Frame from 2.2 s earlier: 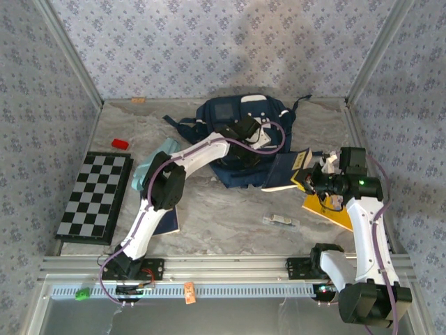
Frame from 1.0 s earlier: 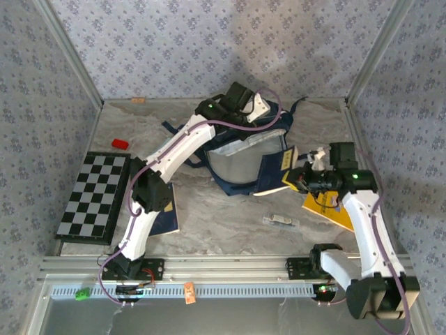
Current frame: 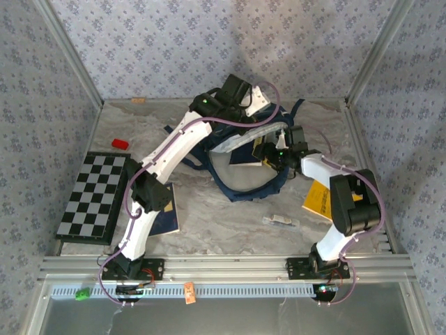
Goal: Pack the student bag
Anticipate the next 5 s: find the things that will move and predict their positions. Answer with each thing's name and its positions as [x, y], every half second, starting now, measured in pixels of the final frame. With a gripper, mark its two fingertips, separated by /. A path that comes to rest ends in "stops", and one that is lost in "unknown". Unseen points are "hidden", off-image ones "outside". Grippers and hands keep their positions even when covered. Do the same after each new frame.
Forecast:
dark blue book with yellow label: [160, 209] [160, 209] [160, 209] [160, 209] [160, 209] [160, 209] [160, 209] [164, 208] [171, 205] stops
left gripper: [247, 128]/[244, 131] [247, 129]/[244, 131] [246, 128]/[243, 131] [243, 133]/[240, 137] [234, 146]/[231, 155] [199, 166]/[196, 177] [166, 189]/[157, 203] [164, 196]/[144, 216] [172, 196]/[152, 214] [170, 198]/[152, 215] [168, 200]/[151, 216]
right gripper: [254, 151]/[265, 163] [252, 173]/[254, 177] [253, 157]/[256, 161] [251, 164]/[253, 169] [250, 171]/[251, 177] [231, 182]/[232, 190] [214, 190]/[215, 198] [215, 188]/[216, 196] [212, 187]/[214, 196] [199, 189]/[200, 198] [186, 191]/[187, 200]

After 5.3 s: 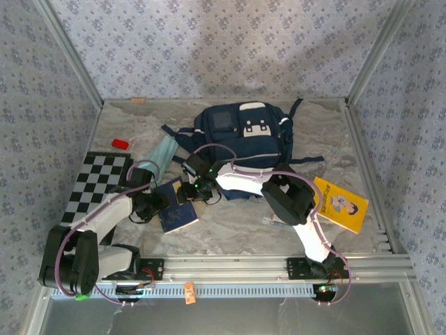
dark blue book with yellow label: [174, 205] [173, 205] [173, 205] [173, 204] [185, 193] [190, 161] [191, 155] [191, 148] [192, 142] [195, 142] [197, 143]
left gripper: [167, 201]/[151, 217] [167, 202]/[151, 218] [167, 202]/[151, 218] [167, 202]/[151, 218] [164, 181]/[151, 197] [171, 163]/[155, 186] [176, 157]/[162, 176] [180, 151]/[169, 166] [184, 145]/[176, 156] [187, 146]/[183, 152] [190, 147]/[186, 152]
right gripper: [178, 192]/[179, 202] [174, 192]/[177, 203] [174, 191]/[178, 202] [178, 187]/[181, 198] [182, 183]/[184, 187] [194, 154]/[196, 158] [196, 153]/[201, 161] [197, 152]/[207, 164] [198, 151]/[212, 167] [204, 146]/[215, 159] [208, 151]/[213, 156]

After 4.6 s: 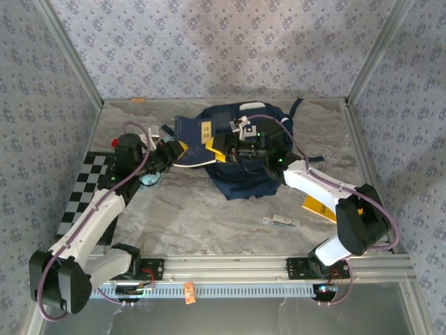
dark blue book with yellow label: [195, 142] [197, 143] [235, 151] [287, 169] [291, 172] [295, 175] [295, 177] [261, 165] [248, 157] stops
left gripper: [188, 147]/[184, 151] [190, 147]/[187, 152] [203, 147]/[199, 163] [246, 174]/[238, 181] [247, 173]/[242, 179] [249, 173]/[245, 176] [244, 152]/[241, 154] [240, 140]/[237, 142] stops
right gripper: [206, 145]/[216, 158] [209, 153]/[212, 156] [244, 158]/[247, 162] [290, 177]/[293, 180] [293, 179]/[296, 183] [297, 182]/[300, 186] [297, 184]/[299, 188] [266, 172]/[269, 175] [255, 160]/[263, 171] [251, 164]/[261, 174] [252, 180]/[254, 184]

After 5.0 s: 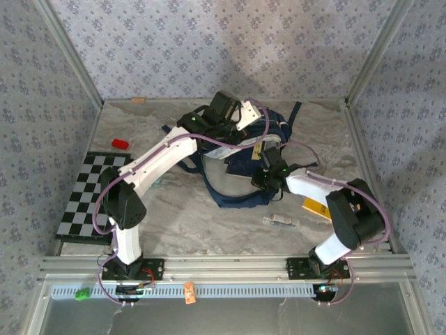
dark blue book with yellow label: [245, 157] [241, 147] [235, 150] hidden hidden hidden hidden hidden hidden hidden hidden
yellow book with cartoon cover: [336, 204] [336, 204] [336, 204] [336, 204] [335, 204] [333, 203] [321, 194] [318, 192] [317, 192] [315, 190] [311, 186]
left gripper: [237, 141]/[234, 143] [235, 141]/[232, 143] [228, 154]/[226, 156] [248, 162]/[245, 168] [270, 166]/[266, 177] [282, 169]/[278, 179] [299, 182]/[296, 192] [307, 181]/[304, 192] [310, 174]/[305, 186] [308, 173]/[303, 186] [303, 177]/[299, 189]
right gripper: [252, 180]/[254, 184] [247, 167]/[249, 172] [276, 172]/[279, 176] [316, 178]/[321, 191] [344, 184]/[351, 203] [347, 184]/[352, 202] [333, 166]/[344, 186] [332, 163]/[345, 188] [322, 181]/[336, 213] [318, 178]/[332, 210] [320, 172]/[335, 202]

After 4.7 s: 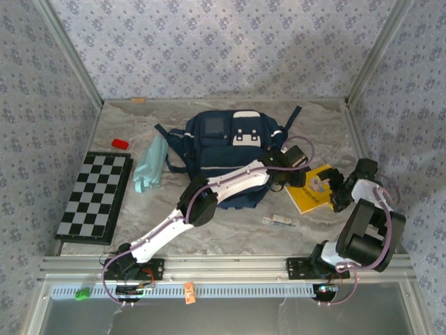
yellow book with cartoon cover: [314, 189] [309, 184] [310, 184] [310, 184] [309, 181] [309, 181] [310, 176] [292, 162] [255, 163] [252, 170] [252, 170]
left gripper: [307, 174]/[302, 186] [300, 179]/[296, 191] [297, 178]/[293, 189] [295, 178]/[291, 188] [294, 178]/[291, 188] [295, 177]/[292, 188] [292, 170]/[288, 181] [256, 148]/[248, 162] [223, 155]/[205, 172] [238, 167]/[224, 181] [238, 170]/[229, 181]
right gripper: [318, 174]/[332, 206] [321, 170]/[337, 200] [315, 180]/[329, 205] [311, 187]/[323, 206] [314, 182]/[322, 197] [315, 185]/[321, 194] [317, 176]/[321, 181] [301, 151]/[305, 156] [264, 160]/[270, 166] [266, 175]/[281, 189] [257, 177]/[271, 191]

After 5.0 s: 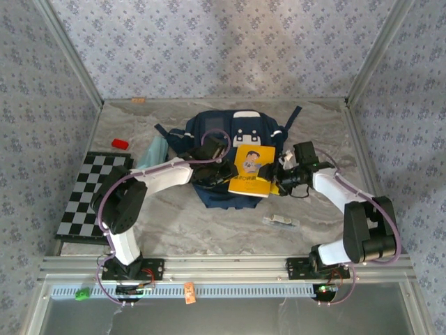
navy backpack: [233, 156] [233, 156] [233, 156] [233, 156] [233, 156] [233, 156] [233, 156] [233, 155] [232, 154] [227, 152] [224, 151]
yellow book with cartoon cover: [252, 170] [254, 168] [266, 165] [292, 169] [301, 168] [304, 168] [304, 168] [302, 169] [290, 173] [260, 168] [248, 169]
left gripper: [238, 170]/[229, 181] [241, 172]/[238, 177] [239, 170]/[236, 179] [249, 191]/[240, 200] [258, 189]/[247, 197] [261, 190]/[249, 197] [260, 191]/[251, 197] [254, 184]/[250, 188] [251, 156]/[248, 158] [249, 148]/[246, 151] [247, 144]/[244, 147]
right gripper: [257, 177]/[271, 191] [261, 176]/[272, 186] [277, 175]/[279, 179] [298, 177]/[301, 180] [306, 177]/[309, 180] [308, 177]/[311, 180] [308, 177]/[311, 180] [307, 178]/[309, 181] [294, 181]/[297, 184] [261, 174]/[264, 177] [252, 176]/[254, 179]

